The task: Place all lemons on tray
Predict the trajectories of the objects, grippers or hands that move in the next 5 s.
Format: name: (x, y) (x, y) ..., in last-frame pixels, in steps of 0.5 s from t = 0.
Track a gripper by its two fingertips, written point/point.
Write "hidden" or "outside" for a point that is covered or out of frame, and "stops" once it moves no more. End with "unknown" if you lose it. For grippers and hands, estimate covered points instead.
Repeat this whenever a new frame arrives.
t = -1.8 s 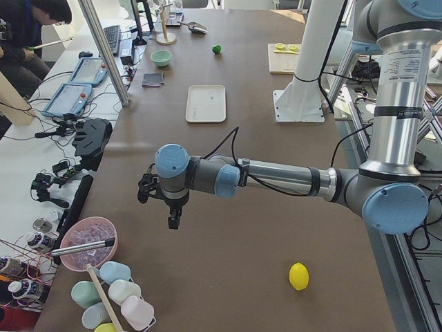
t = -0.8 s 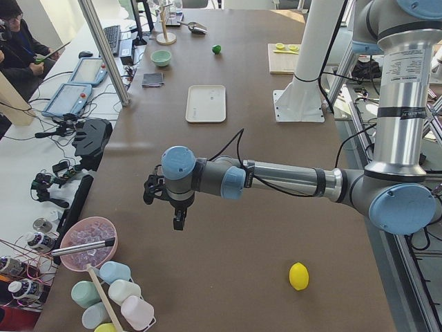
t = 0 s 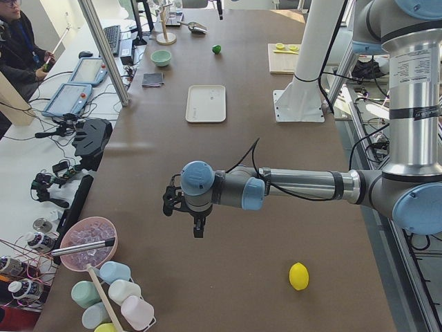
green lime: (216, 49) (216, 49) (216, 49) (216, 49) (216, 49) (216, 49) (216, 49) (216, 57) (215, 65) (215, 79) (213, 86)
robot's left gripper: (200, 232)/(202, 207) (204, 233)/(206, 208) (210, 229)/(213, 205) (213, 231)/(217, 207) (212, 234)/(216, 209) stops
robot's right gripper: (222, 21)/(221, 16) (221, 22)/(220, 17) (222, 20)/(221, 15) (221, 30)/(218, 25) (220, 45)/(215, 40) (219, 51)/(214, 46) (219, 53)/(216, 49) (217, 54)/(215, 50) (216, 70)/(216, 65) (214, 85)/(215, 80) (209, 84)/(212, 76)

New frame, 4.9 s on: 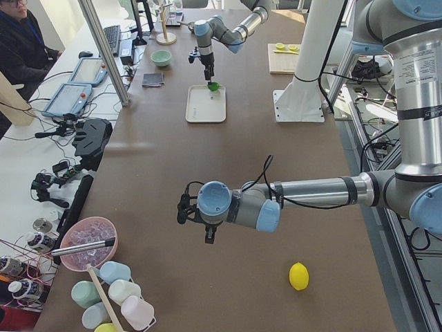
robot's left gripper: (210, 235)/(214, 210) (235, 243)/(236, 217) (269, 260)/(276, 236) (283, 275)/(303, 260) (295, 287)/(317, 275) (302, 296)/(323, 284) (291, 286)/(314, 275) (283, 282)/(304, 270) (273, 270)/(291, 254) (266, 259)/(277, 236) (276, 255)/(271, 230)
robot's right gripper: (210, 85)/(212, 77) (206, 76)/(209, 68) (209, 66)/(212, 59) (212, 62)/(214, 55) (212, 61)/(214, 53) (212, 61)/(214, 53) (213, 59)/(215, 52) stops

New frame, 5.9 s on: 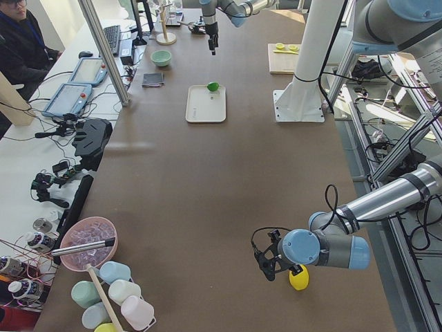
yellow lemon: (298, 276) (298, 276) (298, 276) hidden hidden hidden (297, 275) (288, 262) (262, 239) (235, 216) (207, 192)
robot's left gripper: (287, 265)/(274, 242) (290, 255)/(271, 237) (311, 269)/(287, 257) (317, 283)/(292, 274) (315, 282)/(289, 277) (317, 283)/(291, 279) (306, 281)/(289, 278) (296, 268)/(280, 265) (277, 252)/(261, 246) (257, 248)/(244, 236) (208, 205)/(204, 189)

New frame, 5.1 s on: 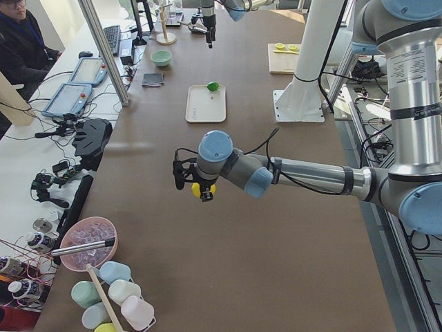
yellow lemon: (204, 189) (205, 157) (206, 125) (203, 110) (198, 110) (193, 111) stops
robot's left gripper: (203, 198)/(200, 182) (187, 148)/(189, 136) (203, 121)/(204, 112) (204, 108)/(203, 100) (192, 106)/(189, 96) (181, 112)/(177, 99) (163, 146)/(164, 131) (160, 197)/(167, 179) (175, 247)/(184, 224) (198, 280)/(208, 253) (205, 284)/(213, 256)
robot's right gripper: (211, 50)/(214, 43) (208, 34)/(209, 26) (209, 23)/(209, 15) (211, 22)/(210, 15) (211, 22)/(210, 15) (211, 22)/(210, 15) (211, 23)/(211, 15) (217, 17)/(216, 10) (222, 8)/(221, 2) outside outside

